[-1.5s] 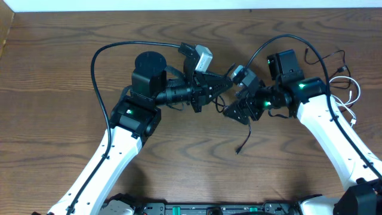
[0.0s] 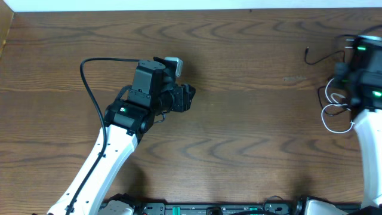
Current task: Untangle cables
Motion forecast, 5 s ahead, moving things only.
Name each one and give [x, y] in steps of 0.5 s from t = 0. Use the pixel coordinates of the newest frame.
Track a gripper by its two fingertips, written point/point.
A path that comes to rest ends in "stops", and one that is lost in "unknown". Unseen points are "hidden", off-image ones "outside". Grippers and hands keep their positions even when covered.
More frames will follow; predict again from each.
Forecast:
black cable: [353, 90] [352, 98] [354, 101] [355, 103] stops
robot's left gripper: [180, 88]/[194, 91] [178, 87]/[193, 90] [173, 86]/[192, 89] [129, 119]/[155, 111] [118, 132]/[145, 125] [109, 139]/[139, 134] stops
robot's right gripper: [361, 69]/[362, 69] [324, 116]/[353, 134] [304, 95]/[328, 110] [269, 112]/[298, 113] [279, 119]/[311, 117] [287, 130]/[322, 127] [288, 142]/[323, 140] [293, 125]/[333, 119] [287, 116]/[325, 111] [280, 122]/[314, 117] [280, 122]/[314, 117]

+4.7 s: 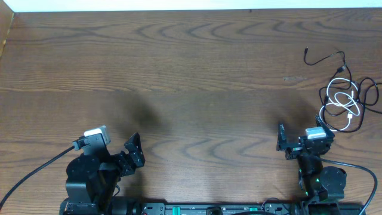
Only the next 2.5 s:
robot's left gripper: [109, 139]/[139, 134] [109, 139]/[139, 134] [112, 140]/[139, 134] [111, 122]/[139, 121] stops

